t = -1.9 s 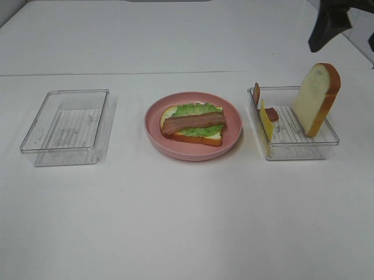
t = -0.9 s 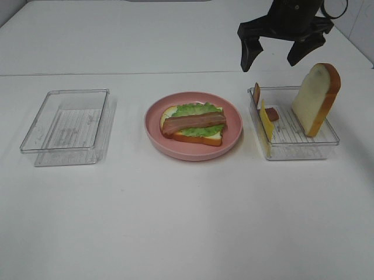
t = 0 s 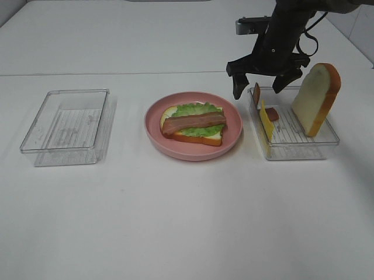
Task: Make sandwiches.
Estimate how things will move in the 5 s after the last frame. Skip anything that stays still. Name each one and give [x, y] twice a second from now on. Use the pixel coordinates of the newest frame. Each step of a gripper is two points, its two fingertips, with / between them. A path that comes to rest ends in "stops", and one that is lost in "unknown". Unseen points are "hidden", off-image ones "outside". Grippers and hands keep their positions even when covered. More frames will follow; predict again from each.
bacon strip: [263, 107] [263, 107] [264, 107] [263, 83] [217, 72] [198, 94] [184, 120] [184, 116] [190, 121] stops
black robot gripper: [237, 99]/[276, 93] [247, 101]/[269, 98] [257, 101]/[261, 99] [266, 71]/[270, 69] [223, 58]/[227, 55] [204, 79]/[208, 76] [189, 106]/[193, 102] [189, 101]/[199, 93] [182, 103]/[218, 78] [194, 87]/[234, 60] [217, 71]/[264, 50]

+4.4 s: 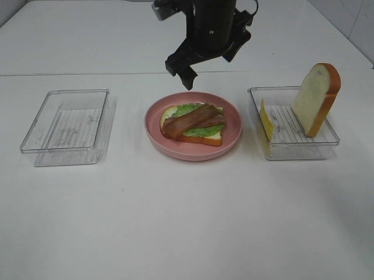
yellow cheese slice: [266, 125] [266, 125] [266, 125] [266, 125] [266, 125] [267, 125] [268, 125] [269, 119] [267, 102] [236, 95] [184, 98]
black robot gripper: [189, 90]/[228, 62] [212, 74]/[258, 52] [234, 81]/[283, 64] [248, 113]/[294, 100] [247, 127]/[286, 115] [250, 137]/[277, 129] [262, 133]/[273, 127] [266, 124]/[272, 119] [267, 104]/[272, 98] [236, 96]/[241, 91] [183, 97]/[189, 93]

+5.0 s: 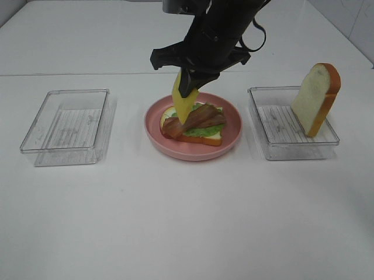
yellow cheese slice: [184, 98] [173, 108] [193, 110] [202, 115] [208, 121] stops
black robot gripper: [183, 97]/[189, 93] [171, 108]/[177, 103] [194, 110]/[199, 104] [199, 120]/[217, 109] [201, 132]/[234, 115] [212, 104]/[249, 84] [248, 45]/[290, 28] [269, 49]/[311, 38] [288, 62]/[329, 58] [307, 75]/[347, 77] [305, 84]/[338, 83]

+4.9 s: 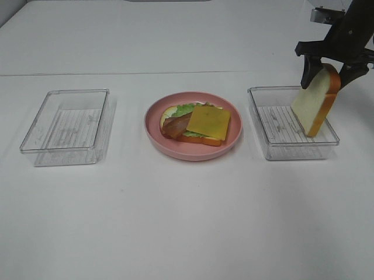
white bread slice: [316, 100] [313, 80] [310, 61] [245, 59] [206, 69] [199, 87] [192, 104] [193, 112] [196, 116] stops
black robot gripper: [304, 89]/[339, 89] [305, 71]/[335, 68] [306, 53]/[331, 48] [242, 51]/[266, 45] [201, 61]/[230, 55] [188, 79]/[225, 73] [175, 97]/[220, 91] [201, 81]/[246, 69] [233, 56]/[278, 38] [271, 45]/[322, 27] [333, 113]/[373, 102]

